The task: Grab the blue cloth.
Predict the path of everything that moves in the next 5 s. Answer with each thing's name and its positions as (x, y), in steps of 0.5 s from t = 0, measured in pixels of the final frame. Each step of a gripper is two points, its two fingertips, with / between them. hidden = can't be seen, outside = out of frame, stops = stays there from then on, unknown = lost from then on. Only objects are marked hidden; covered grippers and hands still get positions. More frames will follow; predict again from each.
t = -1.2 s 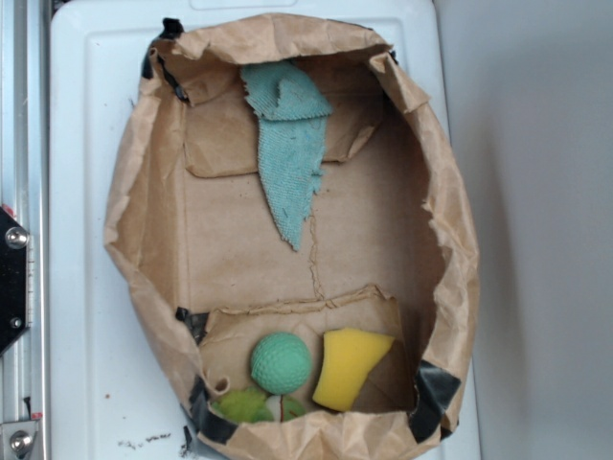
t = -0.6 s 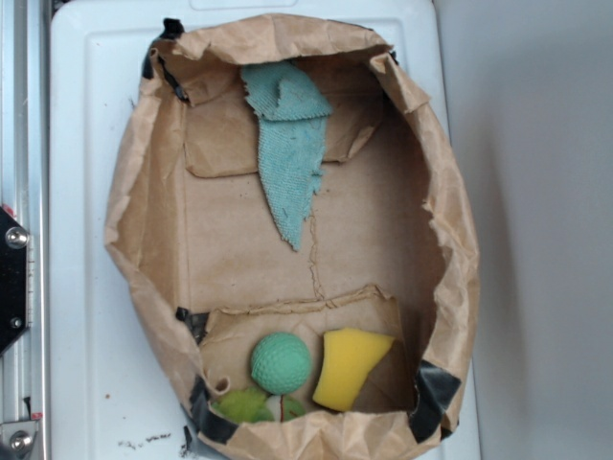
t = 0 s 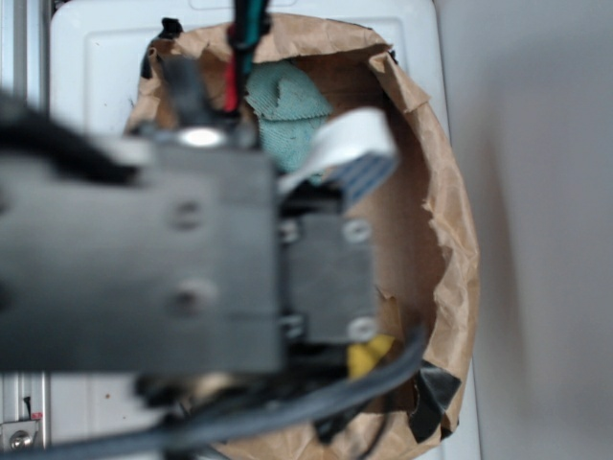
black robot gripper: (196, 201)/(196, 321) (325, 195)/(316, 308) (321, 187)/(292, 292) (309, 183)/(276, 284) (306, 182)/(273, 283) (322, 156)/(294, 253) (338, 130)/(315, 223) (334, 120)/(314, 206) (315, 121)/(297, 197) (296, 122)/(280, 189) (282, 135)/(272, 174)

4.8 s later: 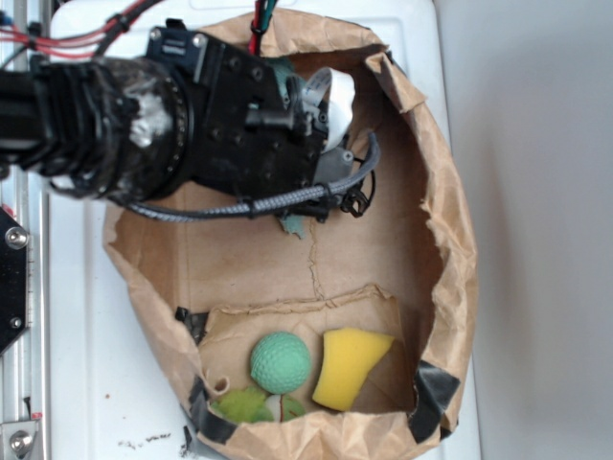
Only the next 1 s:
blue cloth: (284, 139) (277, 135) (261, 129)
black robot gripper: (284, 123)/(270, 184) (273, 145)/(268, 163) (243, 134)/(239, 151)

